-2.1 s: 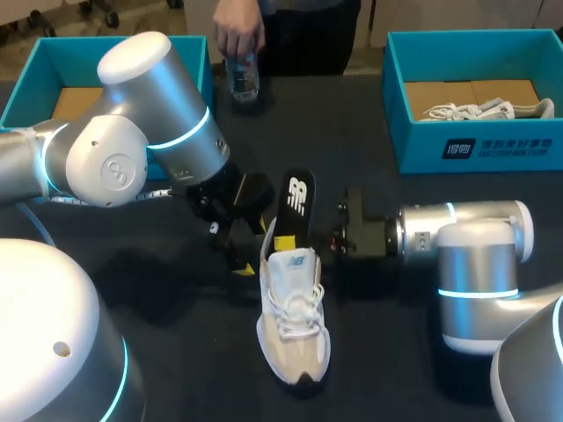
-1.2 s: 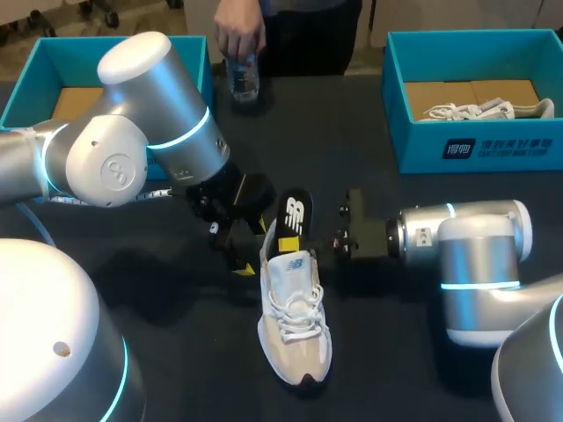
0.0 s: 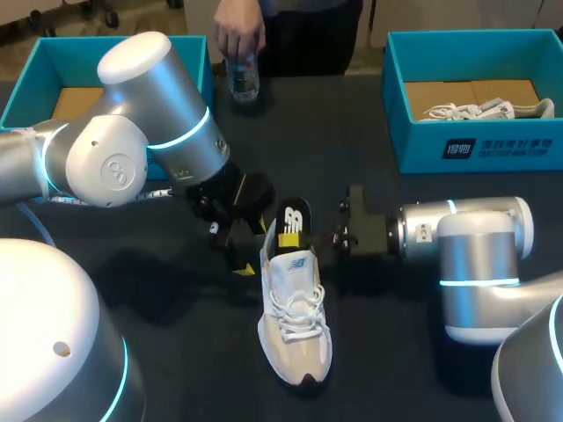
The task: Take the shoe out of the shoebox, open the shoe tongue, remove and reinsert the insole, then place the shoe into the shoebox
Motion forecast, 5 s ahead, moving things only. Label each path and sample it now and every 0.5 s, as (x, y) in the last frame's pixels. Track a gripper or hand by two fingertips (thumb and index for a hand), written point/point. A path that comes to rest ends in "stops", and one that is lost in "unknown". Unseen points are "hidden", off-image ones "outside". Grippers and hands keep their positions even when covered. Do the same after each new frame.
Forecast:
black insole with white logo: (293, 270) (291, 279) (292, 278) (293, 288) (292, 288) (292, 288) (292, 298) stops
robot's left gripper: (259, 237)/(250, 273) (259, 237)/(250, 273) (259, 237)/(250, 273) (259, 237)/(250, 273) (259, 237)/(250, 273) (259, 237)/(250, 273) (259, 237)/(250, 273) (259, 237)/(250, 273) (260, 233)/(250, 269) (248, 217)/(235, 251) (228, 203)/(209, 238)
robot's right gripper: (279, 241)/(279, 241) (272, 255)/(274, 255) (274, 242)/(277, 241) (278, 256)/(278, 256) (271, 250)/(276, 250) (279, 241)/(280, 241) (273, 257)/(274, 257) (269, 249)/(277, 249) (279, 243)/(287, 241) (289, 236)/(297, 234) (311, 223)/(319, 221)

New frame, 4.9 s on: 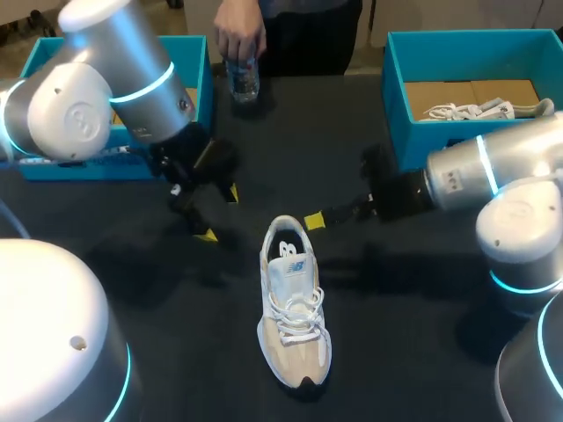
robot's left gripper: (231, 205)/(214, 240) (207, 181)/(184, 214) (194, 159)/(170, 192) (178, 138)/(151, 169) (169, 123)/(140, 150) (146, 120)/(105, 145) (146, 116)/(105, 141) stops
robot's right gripper: (306, 226)/(314, 224) (326, 207)/(336, 206) (333, 187)/(346, 189) (328, 180)/(336, 182) (320, 186)/(320, 186) (288, 209)/(288, 209) (273, 217)/(273, 217) (272, 236)/(272, 236) (289, 240)/(289, 240) (294, 257)/(294, 257) (301, 264)/(301, 264)

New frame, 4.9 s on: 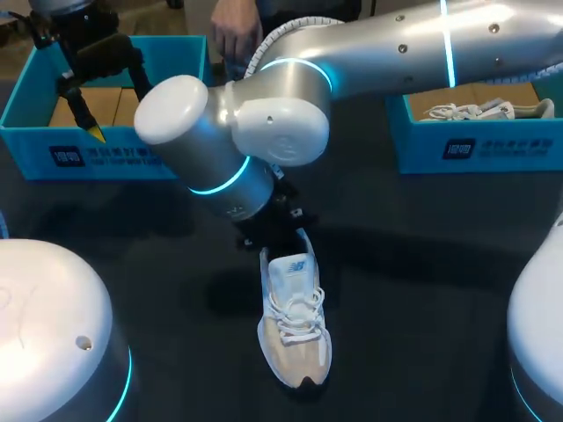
robot's right gripper: (303, 262)/(303, 262) (302, 265)/(302, 265) (302, 267)/(302, 267) (295, 266)/(295, 266) (295, 258)/(295, 258) (295, 272)/(295, 272) (291, 260)/(291, 260) (287, 264)/(287, 264) (271, 279)/(303, 273) (263, 280)/(311, 269) (265, 274)/(312, 263)

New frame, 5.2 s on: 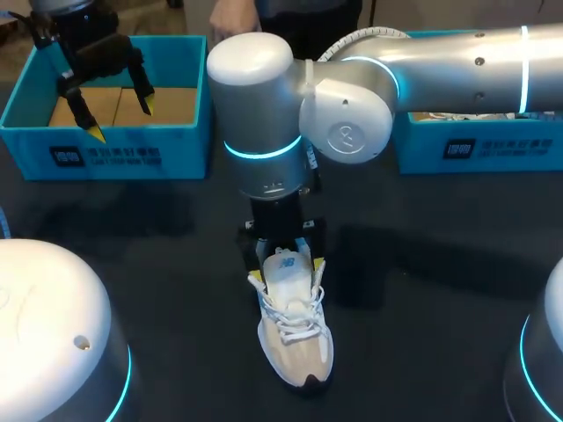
robot's right gripper: (263, 278)/(311, 268) (260, 291)/(312, 283) (283, 285)/(301, 281) (282, 277)/(296, 273) (284, 274)/(297, 271) (284, 271)/(296, 267) (277, 243)/(301, 223) (276, 239)/(293, 198) (282, 230)/(278, 190) (281, 241)/(277, 203) (284, 249)/(282, 212)

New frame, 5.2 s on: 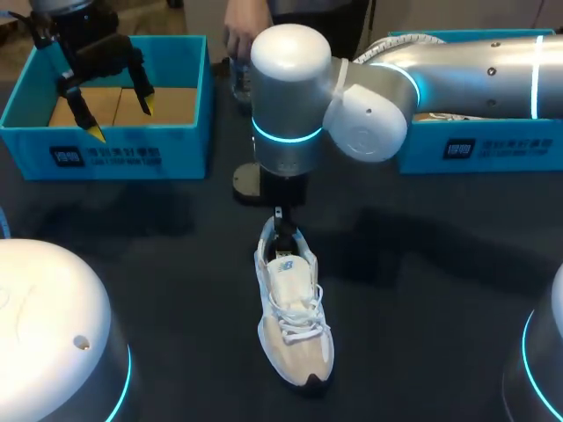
white and beige sneaker: (294, 303) (299, 295) (318, 263) (332, 229) (354, 192) (380, 160) (414, 129) (486, 80) (534, 55) (541, 38) (539, 23)
human hand: (266, 51)/(244, 62) (260, 47)/(241, 59) (258, 50)/(241, 62) (254, 47)/(237, 65) (253, 43)/(236, 66) (255, 42)/(236, 67) (256, 41)/(235, 67) (255, 41)/(233, 67) (253, 41)/(230, 66) (259, 41)/(235, 65) (261, 41)/(236, 65)
robot's right gripper: (284, 252)/(283, 215) (283, 240)/(283, 230) (296, 219)/(296, 213) (319, 158)/(319, 153) (333, 141)/(333, 135) (384, 80)/(384, 74) (398, 71)/(398, 65) (469, 19)/(468, 14) (504, 2)/outside outside outside

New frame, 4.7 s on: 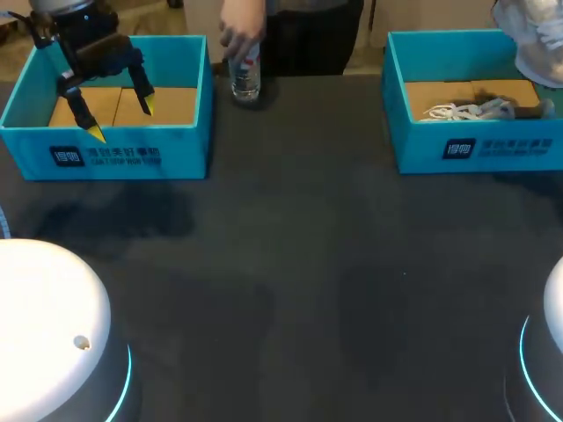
white and beige sneaker: (545, 30) (534, 20) (523, 16) (512, 12) (501, 11) (494, 17) (490, 27) (487, 40) (483, 54) (483, 57) (488, 59)
robot's right gripper: outside outside outside outside outside (560, 5)/outside (561, 21)/outside (558, 35)/outside (549, 47)/(556, 46) (550, 49)/(557, 48) (556, 52)/(561, 51)

